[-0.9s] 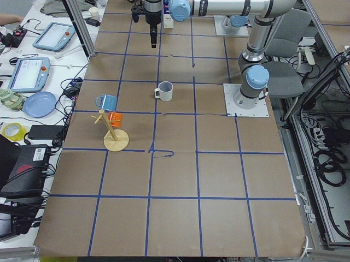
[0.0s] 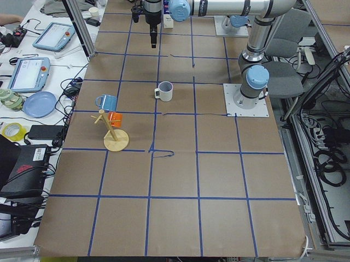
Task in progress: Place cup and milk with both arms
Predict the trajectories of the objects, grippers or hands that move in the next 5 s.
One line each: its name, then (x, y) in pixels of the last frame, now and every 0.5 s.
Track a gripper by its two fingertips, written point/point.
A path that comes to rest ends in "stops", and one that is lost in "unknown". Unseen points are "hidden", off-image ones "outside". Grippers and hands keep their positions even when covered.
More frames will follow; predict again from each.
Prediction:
white mug: (165, 91) (165, 91) (165, 91) (165, 91) (165, 91) (165, 91) (165, 91) (164, 90) (163, 89) (161, 88) (153, 74)
left gripper: (154, 48)/(154, 45) (155, 49)/(155, 45) (156, 49)/(156, 46) (156, 54)/(156, 50) (155, 75)/(155, 71) (158, 89)/(158, 84) (164, 95)/(164, 89) (164, 95)/(164, 90) (163, 93)/(163, 88) (162, 90)/(162, 87) (154, 75)/(154, 72)

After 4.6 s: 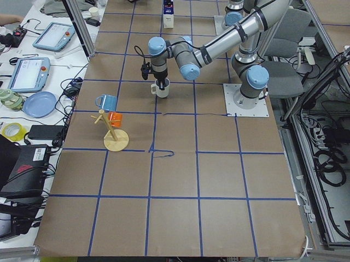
white mug: (161, 88) (152, 71) (142, 54) (139, 50) stops
blue and white milk carton: (168, 14) (167, 14) (166, 13) hidden hidden hidden hidden (142, 37) stops
left gripper: (162, 90)/(162, 87) (153, 73)/(153, 70) (144, 55)/(144, 52) (140, 50)/(140, 47) (140, 50)/(140, 46) (136, 56)/(136, 52) (137, 54)/(137, 50) (143, 44)/(143, 41) stops

